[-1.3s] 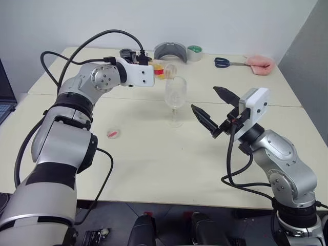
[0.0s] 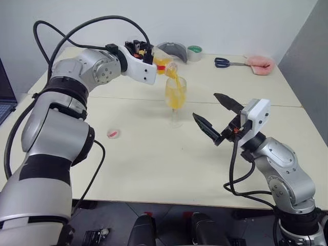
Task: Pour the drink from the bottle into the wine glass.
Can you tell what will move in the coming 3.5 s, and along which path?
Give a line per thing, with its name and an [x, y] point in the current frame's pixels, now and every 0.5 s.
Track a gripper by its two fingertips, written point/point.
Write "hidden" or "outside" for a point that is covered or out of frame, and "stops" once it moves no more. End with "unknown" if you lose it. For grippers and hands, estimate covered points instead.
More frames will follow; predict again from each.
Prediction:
clear plastic bottle with red label: [151, 57] [149, 56] [147, 54] [137, 50] [118, 61] [109, 93] [109, 101] [107, 102]
left gripper: [143, 63]/[151, 46] [143, 62]/[148, 45] [142, 61]/[145, 43] [139, 57]/[131, 43] [128, 67]/[107, 64] [119, 95]/[99, 97] [121, 102]/[97, 104] [125, 104]/[91, 106]
right gripper: [193, 113]/[214, 94] [192, 110]/[213, 91] [192, 110]/[213, 91] [190, 113]/[209, 93] [189, 127]/[203, 103] [192, 138]/[203, 113] [192, 135]/[204, 112] [191, 132]/[204, 110]

